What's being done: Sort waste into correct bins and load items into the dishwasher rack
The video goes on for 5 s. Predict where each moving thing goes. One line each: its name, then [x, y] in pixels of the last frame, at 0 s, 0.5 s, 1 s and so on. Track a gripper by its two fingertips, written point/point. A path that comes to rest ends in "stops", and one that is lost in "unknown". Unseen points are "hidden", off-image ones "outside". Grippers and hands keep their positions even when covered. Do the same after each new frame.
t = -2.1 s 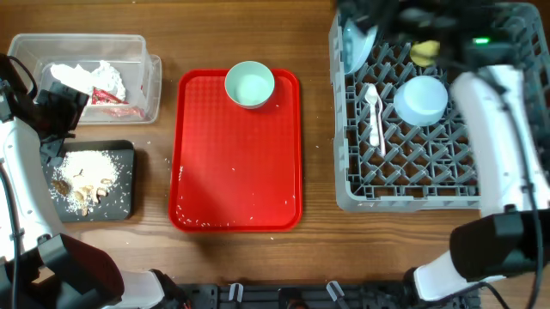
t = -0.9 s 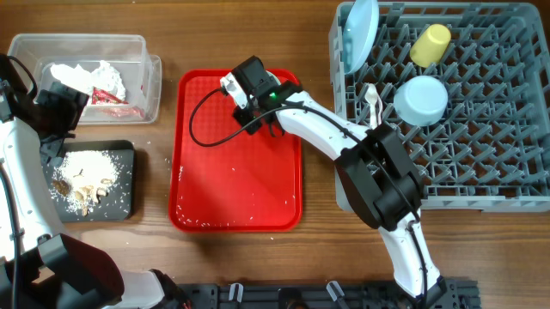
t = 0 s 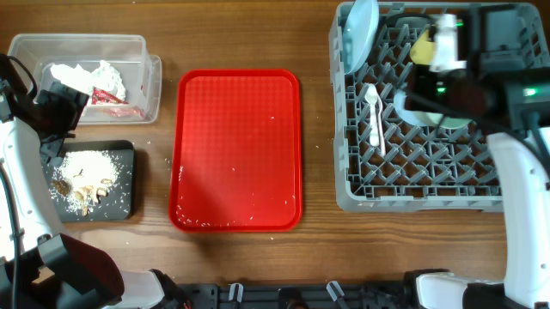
mint green bowl: [449, 106] [408, 136] [403, 137] [408, 134] [416, 137] [427, 157] [427, 158] [428, 161] stops
robot's right gripper: [410, 89]/[410, 89] [398, 125]/[398, 125] [396, 126]/[396, 127] [407, 122]/[407, 123] [414, 128]/[418, 135] [453, 138]/[482, 165] [432, 156]/[432, 156] [448, 166]/[448, 166] [412, 186]/[456, 197] [434, 178]/[454, 215] [423, 139]/[437, 162]

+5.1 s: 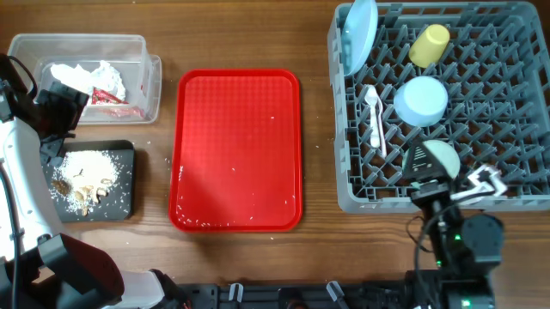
black food waste bin: [73, 182] [73, 182] [73, 182] [73, 182] [73, 182] [73, 182] [77, 185] [88, 194] stops
robot's left gripper: [65, 147]/[84, 104] [65, 147]/[84, 104] [65, 147]/[84, 104] [65, 147]/[84, 104] [65, 147]/[84, 104] [70, 159]/[92, 117] [118, 178]/[149, 150] [130, 201]/[161, 177] [139, 169]/[181, 161] [151, 163]/[196, 165] [152, 163]/[197, 165]
robot's right gripper: [412, 142]/[427, 159] [401, 153]/[426, 161] [387, 158]/[427, 156] stops

